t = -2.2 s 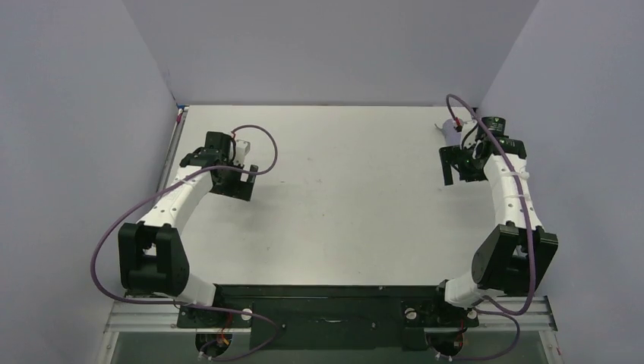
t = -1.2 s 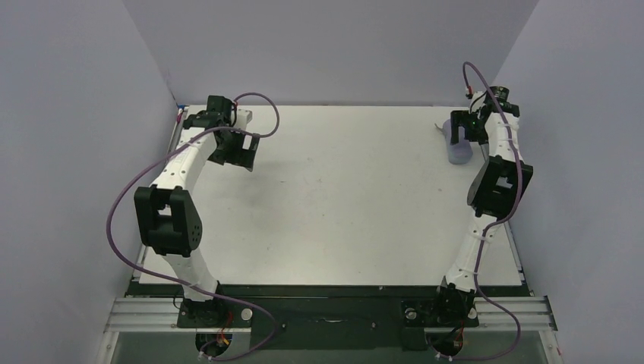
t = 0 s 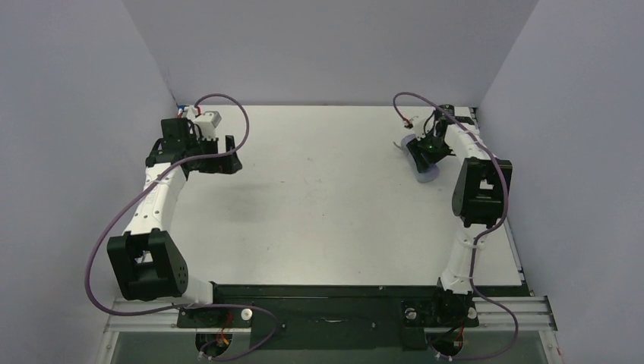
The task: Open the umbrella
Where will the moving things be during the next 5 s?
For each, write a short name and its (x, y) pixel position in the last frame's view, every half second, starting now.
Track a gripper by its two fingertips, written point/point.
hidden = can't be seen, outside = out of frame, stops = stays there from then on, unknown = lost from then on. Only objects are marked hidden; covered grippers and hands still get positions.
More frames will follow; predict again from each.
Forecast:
lavender folded umbrella in its case: (420, 158) (399, 177) (382, 191) (370, 201) (370, 199) (368, 201) (369, 204) (369, 209) stops
robot's left gripper: (215, 164)/(241, 166) (209, 176)/(238, 184) (270, 201)/(292, 220) (300, 207)/(318, 222) (319, 196)/(330, 205) (333, 203)/(339, 210) (336, 208)/(342, 214) (336, 207)/(341, 212) (342, 209)/(345, 214) (343, 212)/(345, 215) (347, 220)/(350, 224)
robot's right gripper: (419, 171)/(431, 163) (388, 206)/(391, 191) (380, 215)/(383, 190) (382, 221)/(392, 198) (386, 217)/(393, 204) (385, 219)/(390, 205) (385, 221)/(390, 207) (386, 225)/(389, 211) (385, 228)/(389, 214) (384, 230)/(389, 217) (380, 230)/(387, 219)

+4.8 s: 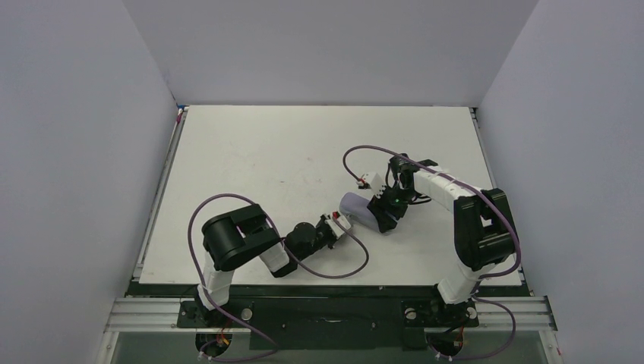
robot's left gripper: (347, 219)/(350, 222) (345, 220)/(347, 223) (343, 217)/(345, 219) (345, 211)/(348, 214) (346, 208)/(347, 209) (341, 205)/(342, 206) (332, 207)/(333, 208) (338, 209)/(347, 219) (338, 208)/(349, 219) (341, 210)/(348, 218) (343, 212)/(344, 213)

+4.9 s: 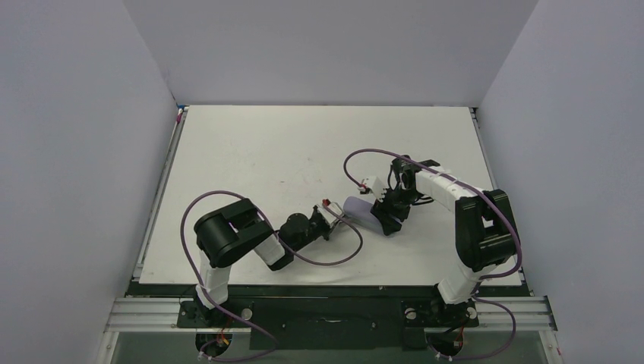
lavender folded umbrella in its case: (370, 215) (371, 217) (372, 219) (372, 221) (373, 223) (375, 225) (369, 228) stops
robot's left gripper: (343, 212)/(344, 213) (343, 212)/(347, 218) (345, 215)/(350, 224) (348, 217)/(351, 223) (349, 218)/(352, 226) (353, 220)/(355, 228) (364, 232)/(363, 240) (352, 232)/(352, 240) (352, 230)/(351, 238) (356, 231)/(355, 235) (347, 229)/(346, 232)
robot's right gripper: (386, 233)/(390, 220) (387, 235)/(391, 222) (387, 237)/(390, 225) (388, 239)/(392, 227) (389, 240)/(393, 228) (392, 242)/(396, 230) (387, 244)/(390, 233) stops

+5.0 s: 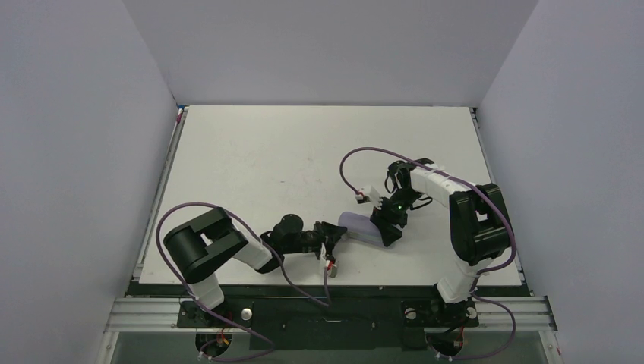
robot's left gripper: (346, 229)/(345, 232) (336, 224)/(336, 226) (324, 217)/(324, 224) (334, 225)/(336, 235) (336, 235)/(339, 247) (344, 239)/(347, 247) (344, 239)/(345, 241) (337, 229)/(338, 230) (342, 233)/(343, 235) (339, 230)/(344, 242) (347, 224)/(351, 231)
robot's right gripper: (386, 244)/(387, 232) (386, 243)/(387, 230) (388, 243)/(389, 231) (389, 241)/(389, 227) (391, 243)/(388, 227) (392, 243)/(388, 227) (392, 242)/(389, 226) (392, 237)/(384, 222) (384, 215)/(375, 189) (390, 212)/(400, 195) (380, 225)/(391, 215)

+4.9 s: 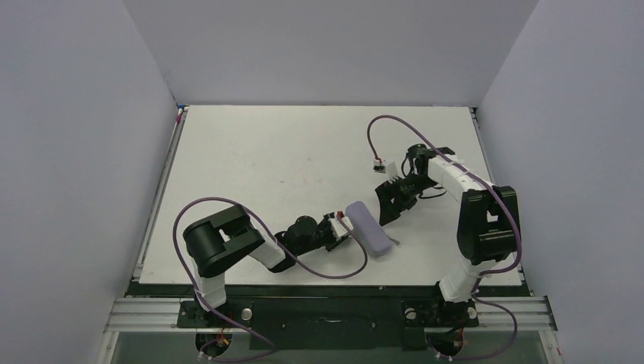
lavender folded umbrella in its case: (368, 228) (367, 229) (362, 222) (359, 218) (357, 215) (357, 214) (357, 217) (355, 226) (355, 214) stops
robot's left gripper: (348, 224)/(352, 232) (352, 229)/(355, 236) (339, 234)/(344, 245) (347, 244)/(353, 253) (348, 240)/(353, 246) (350, 239)/(351, 240) (341, 231)/(342, 232) (331, 219)/(332, 220) (331, 222)/(332, 223) (332, 224)/(333, 225) (332, 218)/(335, 220)
robot's right gripper: (381, 224)/(392, 215) (366, 235)/(380, 233) (359, 227)/(365, 229) (355, 223)/(361, 225) (355, 221)/(361, 223) (355, 219)/(362, 221) (355, 223)/(362, 223) (357, 233)/(361, 232) (364, 210)/(377, 202) (368, 222)/(379, 204) (367, 219)/(375, 205)

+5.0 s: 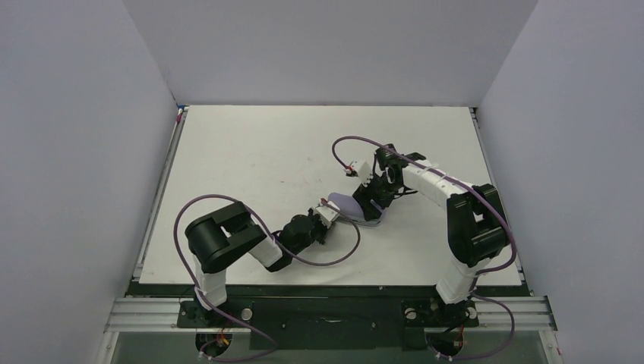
lavender folded umbrella in its case: (354, 209) (354, 206) (355, 205) (356, 205) (358, 219) (358, 217) (359, 215) (362, 213) (365, 211) stops
robot's left gripper: (332, 217)/(335, 220) (329, 210)/(334, 214) (329, 207)/(333, 210) (330, 207)/(331, 208) (329, 216)/(330, 217) (332, 226)/(332, 227) (336, 233)/(337, 234) (347, 232)/(348, 234) (353, 235)/(353, 237) (348, 233)/(349, 234) (351, 219)/(352, 220)
robot's right gripper: (367, 219)/(375, 205) (368, 219)/(376, 206) (369, 219)/(376, 206) (371, 219)/(378, 205) (379, 225)/(377, 209) (383, 222)/(375, 207) (379, 197)/(380, 178) (382, 202)/(396, 199) (369, 214)/(375, 214) stops

